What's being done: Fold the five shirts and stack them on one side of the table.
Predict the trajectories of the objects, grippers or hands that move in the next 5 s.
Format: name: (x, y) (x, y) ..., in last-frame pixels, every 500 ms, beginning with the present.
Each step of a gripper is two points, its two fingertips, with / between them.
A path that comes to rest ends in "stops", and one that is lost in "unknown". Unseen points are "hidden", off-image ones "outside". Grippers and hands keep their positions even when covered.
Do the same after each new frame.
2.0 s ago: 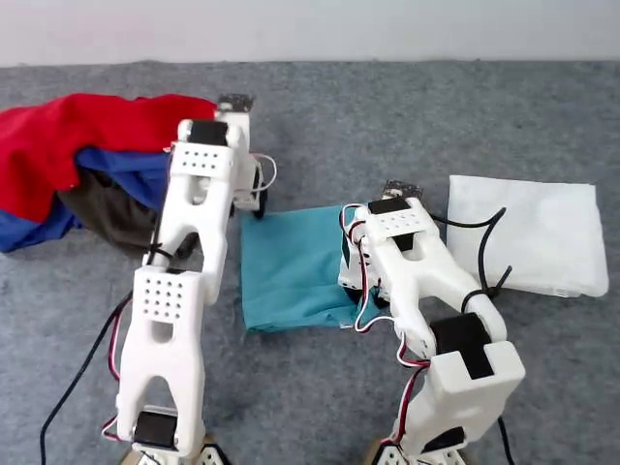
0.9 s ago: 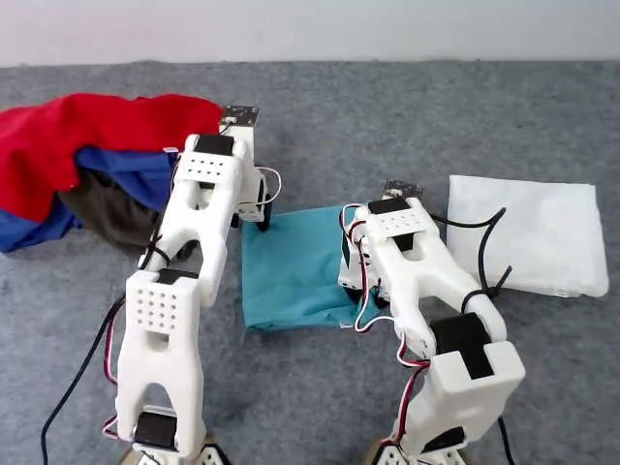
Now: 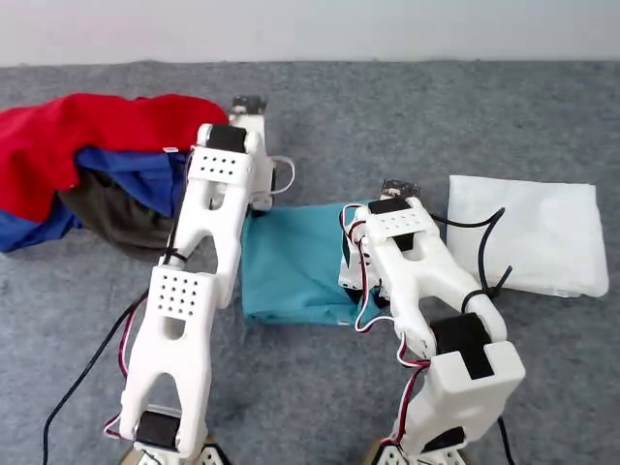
teal folded shirt: (315, 263) (362, 203) (478, 180) (527, 217) (551, 255) stops
left gripper: (253, 214)/(260, 215) (313, 145)/(321, 146) (403, 125)/(412, 129) (407, 148)/(426, 156) (353, 164)/(381, 174) (179, 139)/(209, 139) (104, 178)/(131, 173) (29, 218)/(53, 207) (5, 214)/(24, 199) (0, 202)/(10, 186) (0, 185)/(4, 170)
right gripper: (364, 300)/(378, 304) (405, 238)/(414, 243) (514, 231)/(523, 236) (562, 258)/(571, 264) (582, 280)/(592, 289) (557, 269)/(575, 283) (494, 268)/(515, 276) (431, 266)/(455, 268) (415, 246)/(439, 246) (411, 242)/(435, 241) (410, 242)/(434, 241)

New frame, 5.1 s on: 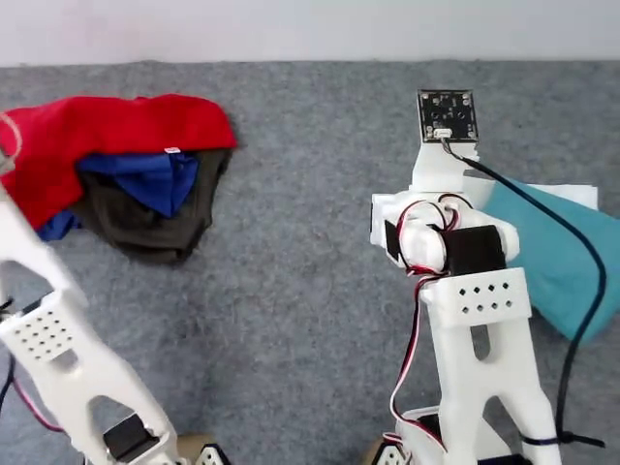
red shirt: (92, 143) (91, 144) (91, 145) (90, 146) (88, 148) (92, 144) (123, 137) (255, 221) (276, 246) stops
blue shirt: (91, 186) (91, 186) (91, 186) (91, 186) (91, 186) (91, 186) (91, 183) (91, 179) (91, 178) (78, 179) (44, 182)
dark olive shirt: (151, 194) (151, 194) (151, 194) (151, 194) (151, 194) (151, 194) (151, 194) (151, 194) (151, 194) (148, 194) (118, 199)
left gripper: (0, 182)/(3, 167) (2, 176)/(11, 161) (3, 170)/(19, 156) (5, 177)/(22, 165) (3, 219)/(11, 213) (1, 190)/(6, 185) (149, 107)/(158, 109) (336, 192)/(358, 181) (154, 185)/(184, 171) (91, 206)/(109, 196) (45, 240)/(52, 231)
right gripper: (410, 242)/(434, 241) (410, 242)/(434, 241) (410, 242)/(434, 241) (410, 242)/(434, 241) (410, 243)/(435, 242) (408, 245)/(432, 244) (409, 245)/(433, 244) (411, 245)/(435, 244) (355, 268)/(380, 263) (269, 311)/(288, 304) (230, 324)/(249, 319)

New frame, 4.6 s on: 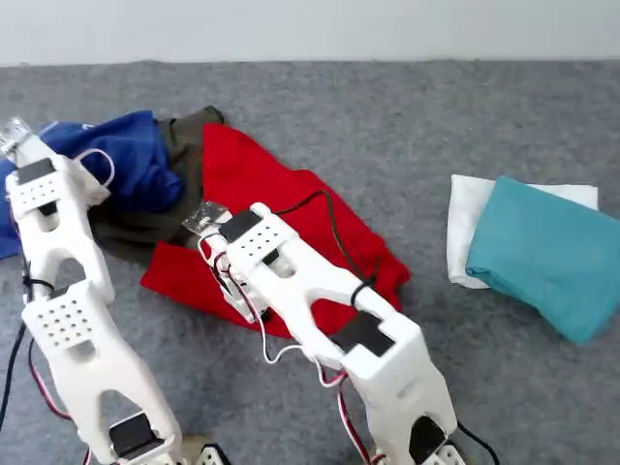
red shirt: (278, 246) (280, 250) (281, 252) (281, 252) (281, 252) (263, 259) (220, 276) (229, 279) (251, 279) stops
blue shirt: (75, 179) (36, 182) (13, 184) stops
dark olive shirt: (147, 194) (111, 200) (89, 204) stops
left gripper: (89, 213)/(104, 204) (33, 246)/(39, 237) (0, 266)/(0, 257) outside outside outside outside outside (0, 208)/(0, 191) (143, 170)/(164, 154) (201, 178)/(227, 159)
right gripper: (251, 321)/(268, 313) (224, 325)/(245, 320) (207, 322)/(228, 318) (205, 307)/(221, 303) (202, 293)/(214, 288) (182, 282)/(190, 277) (135, 277)/(143, 271) (227, 261)/(238, 257) (353, 241)/(369, 242) (384, 206)/(405, 211) (393, 187)/(416, 186)

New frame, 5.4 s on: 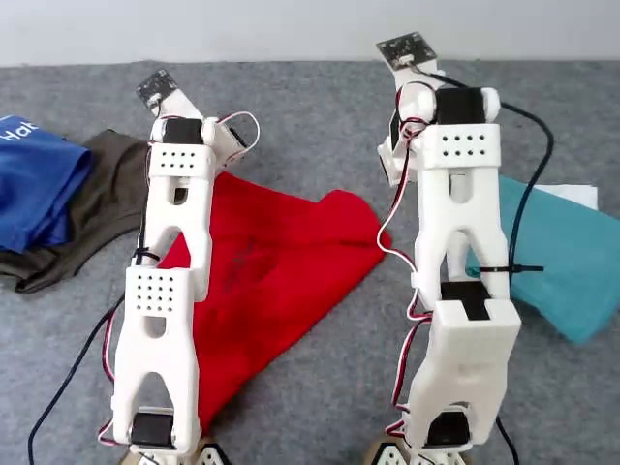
red shirt: (256, 279) (256, 279) (256, 280) (253, 279) (236, 275) (237, 274) (236, 283) (238, 283) (241, 283) (258, 293) (276, 304)
left gripper: (203, 185)/(230, 166) (207, 194)/(230, 176) (210, 199)/(222, 191) (207, 196)/(214, 191) (184, 171)/(191, 167) (178, 176)/(185, 171) (183, 192)/(190, 187) (188, 196)/(195, 191) stops
right gripper: (394, 184)/(418, 181) (403, 186)/(426, 184) (403, 186)/(426, 184) (388, 191)/(411, 188) (314, 213)/(335, 207) (236, 277)/(252, 271) (344, 305)/(356, 304) (339, 262)/(355, 258) (255, 285)/(269, 279) (334, 283)/(347, 282) (413, 282)/(425, 285)

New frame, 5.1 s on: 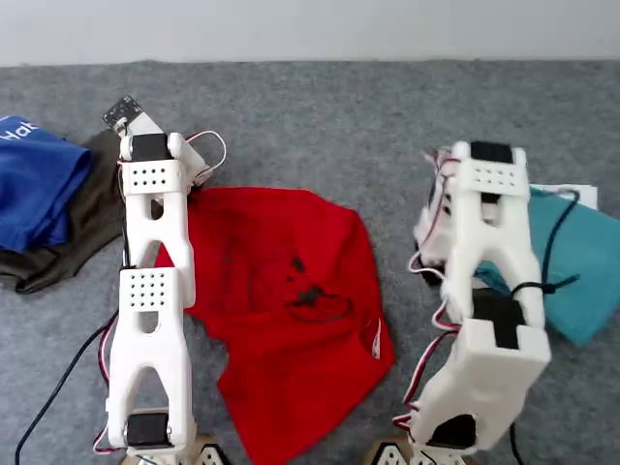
red shirt: (279, 306) (279, 306) (311, 259) (311, 259) (311, 259) (332, 242) (329, 241) (323, 242) (318, 245) stops
left gripper: (188, 196)/(195, 191) (188, 196)/(195, 191) (188, 196)/(195, 191) (188, 196)/(195, 191) (188, 196)/(195, 191) (191, 197)/(197, 192) (179, 192)/(186, 187) (167, 182)/(174, 177) (156, 175)/(163, 171) (153, 204)/(160, 201) (152, 216)/(160, 213)
right gripper: (429, 282)/(441, 286) (299, 307)/(313, 303) (394, 194)/(410, 194) (350, 182)/(372, 178) (335, 223)/(350, 219) (399, 194)/(412, 194) (426, 174)/(446, 177) (363, 234)/(379, 233) (321, 310)/(333, 309) (340, 337)/(354, 334) (355, 220)/(375, 216)

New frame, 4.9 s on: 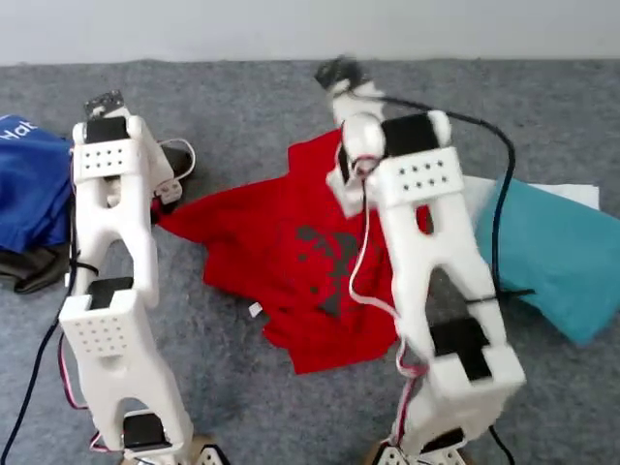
red shirt: (318, 248) (318, 248) (317, 251) (318, 281) (320, 279) (320, 279) (320, 279) (320, 279) (320, 279) (316, 270) (295, 225)
left gripper: (151, 215)/(159, 212) (156, 218)/(164, 215) (148, 228)/(156, 224) (136, 240)/(143, 238) (137, 232)/(144, 229) (137, 232)/(144, 229) (137, 231)/(144, 228) (137, 231)/(144, 228) (137, 231)/(144, 228) (135, 219)/(143, 216) (125, 159)/(134, 155)
right gripper: (356, 223)/(376, 218) (351, 211)/(370, 207) (350, 218)/(364, 215) (348, 269)/(361, 266) (356, 238)/(377, 234) (351, 213)/(373, 209) (350, 200)/(372, 195) (353, 204)/(373, 199) (355, 204)/(367, 200) (358, 193)/(366, 189) (373, 136)/(382, 133)

